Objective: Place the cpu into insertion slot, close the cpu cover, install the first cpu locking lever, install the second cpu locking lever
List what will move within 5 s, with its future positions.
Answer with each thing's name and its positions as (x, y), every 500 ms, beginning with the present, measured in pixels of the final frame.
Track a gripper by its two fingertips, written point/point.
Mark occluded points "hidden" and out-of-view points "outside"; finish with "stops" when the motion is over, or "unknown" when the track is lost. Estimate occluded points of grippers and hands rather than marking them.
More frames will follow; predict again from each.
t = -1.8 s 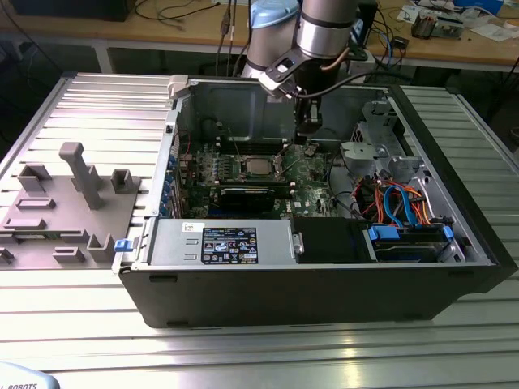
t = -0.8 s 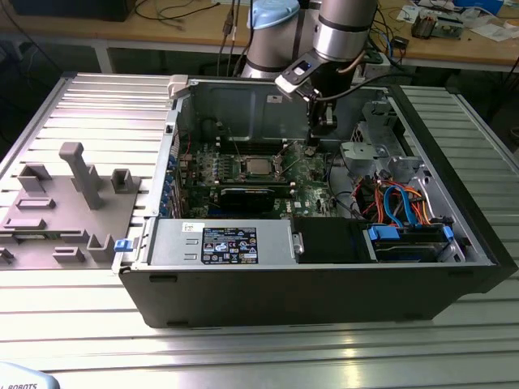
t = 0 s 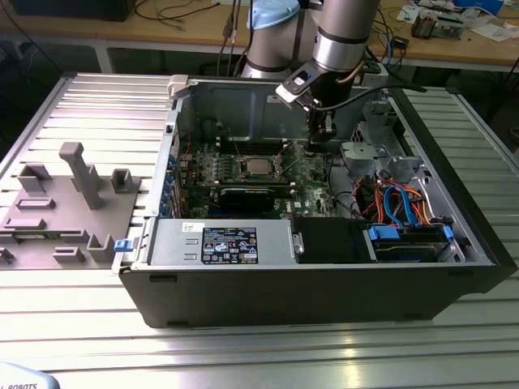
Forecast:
metal CPU socket cover: (289, 158) (287, 157) (281, 156) (276, 157) (272, 158) (268, 160) (264, 162) (261, 163) stops
gripper: (311, 150)/(311, 150) (303, 150)/(303, 150) (295, 150)/(295, 149) (285, 149)/(285, 149) (279, 149)/(279, 149) (270, 151)/(270, 151) (263, 155)/(263, 155) (253, 159)/(253, 159) (246, 163)/(246, 163) (246, 163)/(246, 163) (254, 162)/(254, 162)

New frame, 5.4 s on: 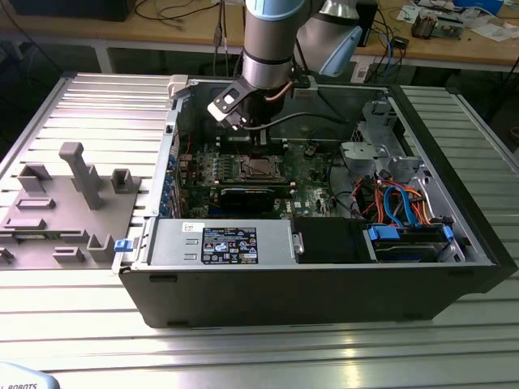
gripper: (255, 158)/(255, 157) (256, 154)/(256, 154) (256, 152)/(256, 151) (256, 148)/(256, 148) (257, 144)/(257, 144) stops

